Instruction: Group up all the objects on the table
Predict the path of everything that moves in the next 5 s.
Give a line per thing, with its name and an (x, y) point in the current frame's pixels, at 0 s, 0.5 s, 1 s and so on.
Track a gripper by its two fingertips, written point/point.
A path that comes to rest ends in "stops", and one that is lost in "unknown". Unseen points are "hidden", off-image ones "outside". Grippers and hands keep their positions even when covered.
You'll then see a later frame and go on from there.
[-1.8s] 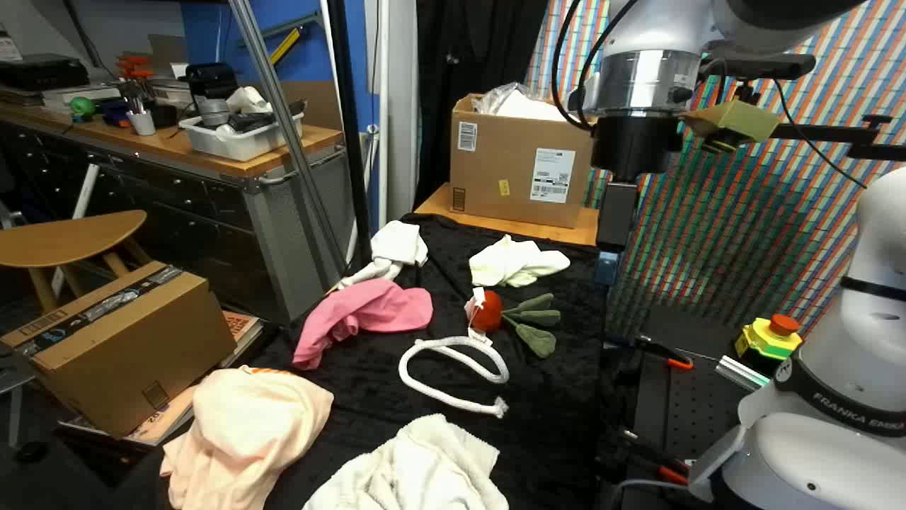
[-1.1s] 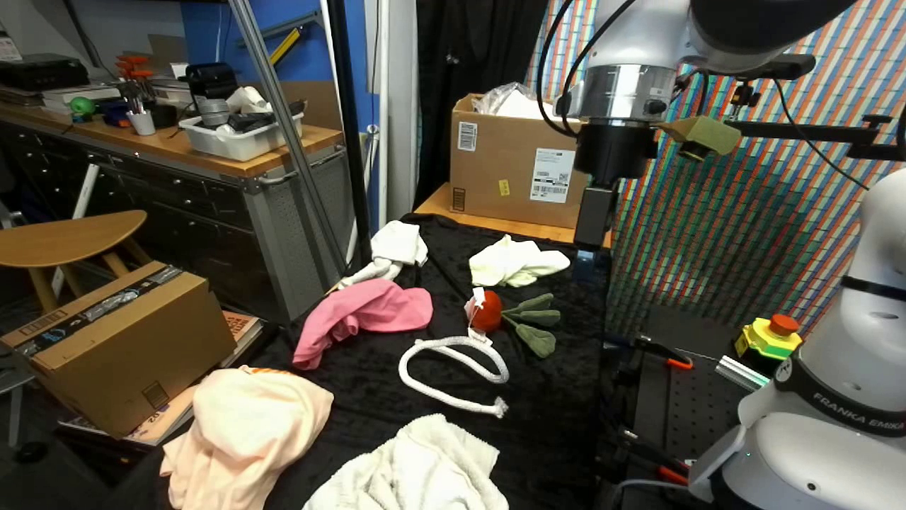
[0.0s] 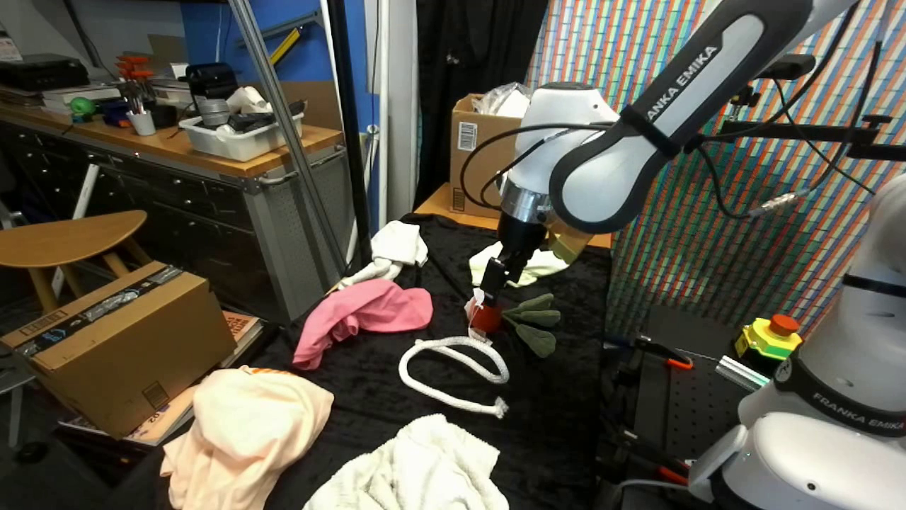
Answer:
red plush radish with green leaves: (510, 320) (510, 320) (510, 319) (509, 316) (504, 313) (497, 311) (492, 315) (492, 341) (490, 378) (486, 397) (481, 401)
gripper: (511, 280)/(490, 303) (501, 291)/(477, 313) (495, 296)/(469, 316) (483, 305)/(470, 314) (472, 309)/(467, 313) (463, 312)/(458, 316) (464, 313)/(461, 319) (460, 345)/(459, 354) (460, 389)/(461, 399) (458, 390)/(462, 421) (445, 355)/(442, 395)

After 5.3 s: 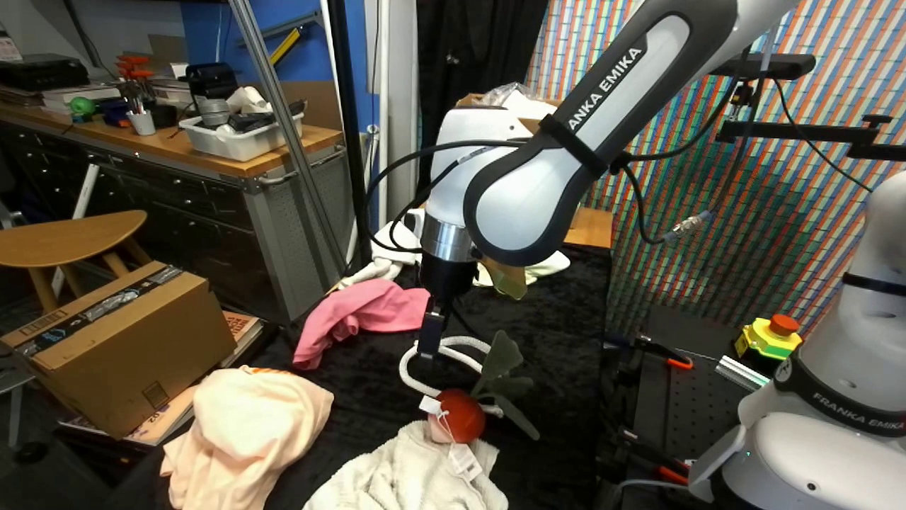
gripper: (435, 328)/(425, 363) (423, 266)/(407, 294) (415, 216)/(400, 239) (415, 208)/(401, 228) (411, 207)/(396, 224) (411, 215)/(397, 231) (411, 225)/(396, 239) (411, 230)/(397, 243) (411, 243)/(406, 248) (416, 249)/(415, 250) (418, 236)/(417, 237)

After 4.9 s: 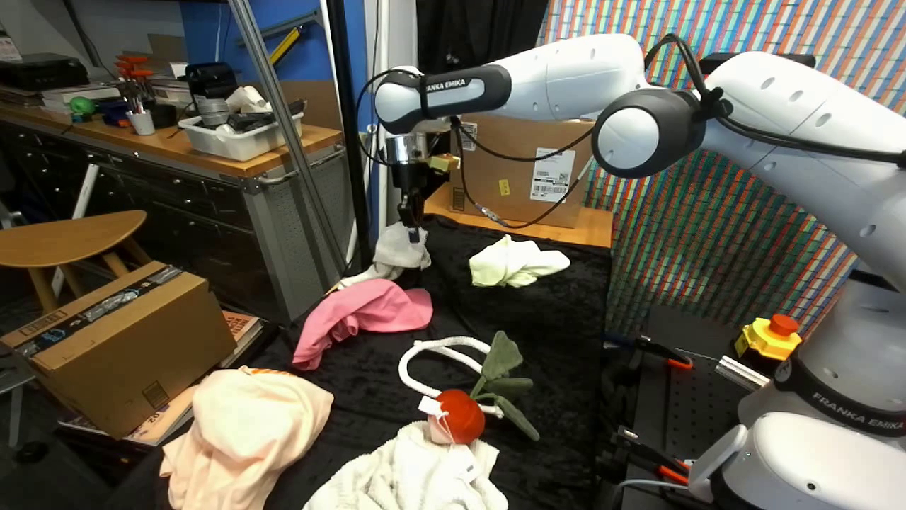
small white cloth: (391, 255) (401, 245) (412, 242) (421, 253) (430, 274) (455, 334) (438, 353) (434, 421) (433, 431) stops
gripper: (418, 240)/(417, 241) (418, 210)/(418, 210) (429, 205)/(429, 205) (434, 204)/(435, 204) (440, 238)/(442, 239) (464, 272)/(467, 274) (451, 282)/(454, 285) (447, 296)/(458, 312) (460, 253)/(467, 278) (498, 225)/(490, 240) (517, 227)/(498, 239)

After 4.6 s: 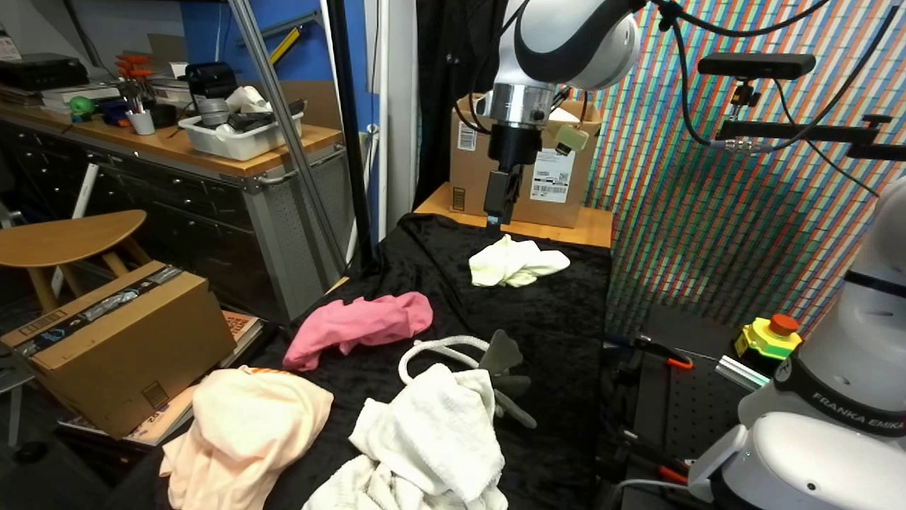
pale green cloth: (515, 262) (515, 262) (515, 262) (515, 262) (515, 262) (515, 262) (515, 263) (515, 264) (510, 265) (489, 263) (463, 261)
gripper: (504, 223)/(493, 237) (519, 230)/(498, 242) (529, 248)/(503, 258) (537, 262)/(509, 270) (528, 267)/(499, 274) (525, 260)/(495, 266) (523, 261)/(493, 265) (515, 268)/(496, 271) (499, 268)/(496, 268) (481, 267)/(479, 268) (464, 246)/(462, 247)

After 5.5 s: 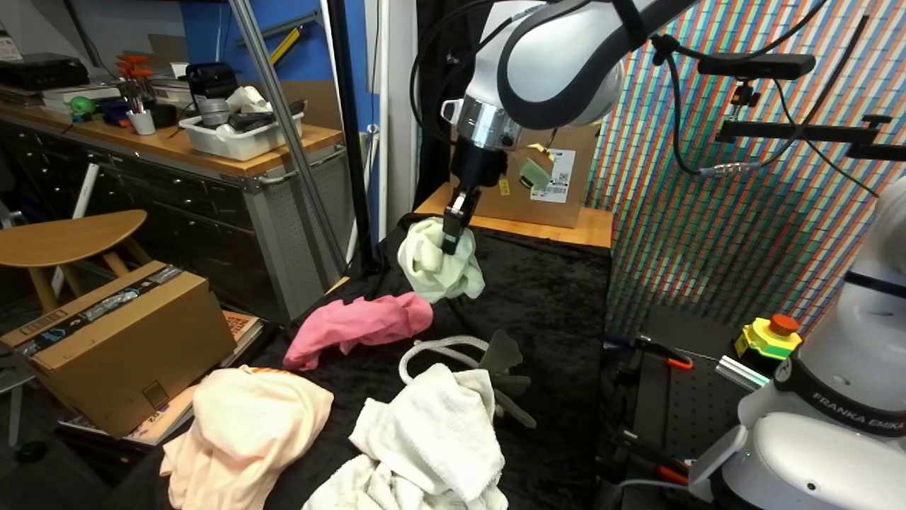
pale green cloth: (439, 262) (462, 305) (475, 323) (477, 332) (477, 364) stops
gripper: (449, 249)/(448, 251) (471, 290)/(472, 293) (497, 305)/(499, 307) (486, 300)/(493, 309) (456, 271)/(467, 298) (428, 253)/(426, 286) (396, 251)/(390, 285) (373, 266)/(362, 298) (380, 276)/(367, 308) (380, 281)/(366, 313) (375, 289)/(356, 316)

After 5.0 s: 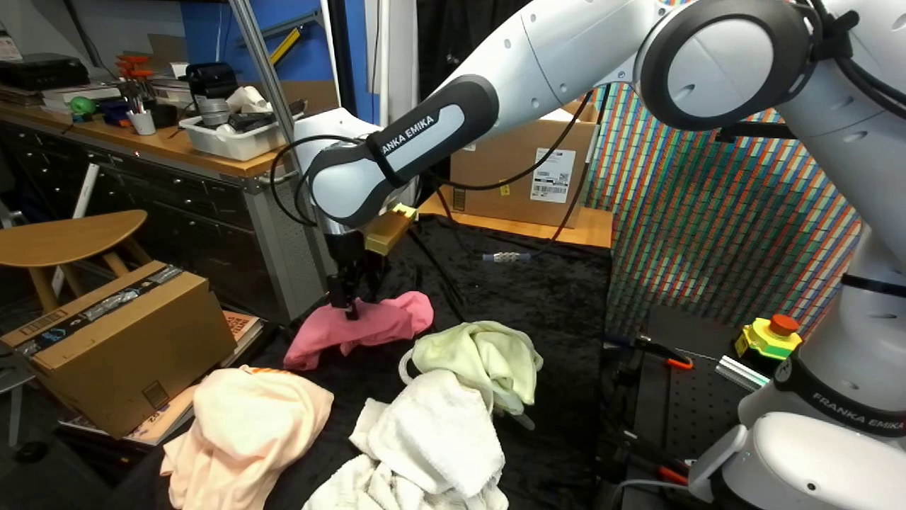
pink cloth: (355, 326) (355, 327) (355, 327) (358, 325) (369, 305) (394, 297) (428, 319) (403, 378) (396, 397) (393, 393) (390, 390)
gripper: (375, 289)/(356, 316) (380, 306)/(360, 330) (380, 317)/(364, 338) (380, 326)/(376, 332) (392, 295)/(391, 297) (431, 258)/(432, 260) (464, 290)/(467, 293) (441, 345)/(444, 349) (435, 374)/(437, 378) (426, 364)/(432, 379) (406, 330)/(418, 364)

